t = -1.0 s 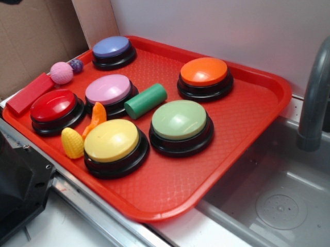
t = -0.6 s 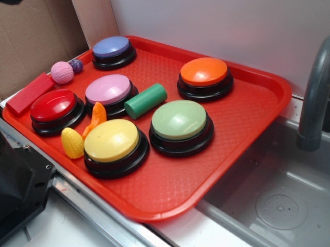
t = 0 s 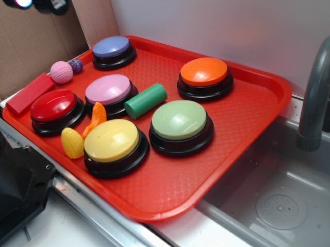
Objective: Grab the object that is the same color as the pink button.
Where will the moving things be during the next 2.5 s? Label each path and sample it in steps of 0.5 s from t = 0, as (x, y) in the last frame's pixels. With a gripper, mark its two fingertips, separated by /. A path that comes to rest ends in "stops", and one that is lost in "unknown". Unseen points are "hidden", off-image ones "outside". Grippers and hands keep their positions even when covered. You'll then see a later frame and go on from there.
pink dimpled ball: (62, 73) (62, 73) (62, 73) (64, 67) (68, 57) (72, 47)
robot's right gripper: (30, 9)/(59, 14) (48, 32)/(79, 38) (42, 54)/(74, 62) (54, 71)/(82, 77) (58, 74)/(78, 78) (69, 50)/(88, 53)

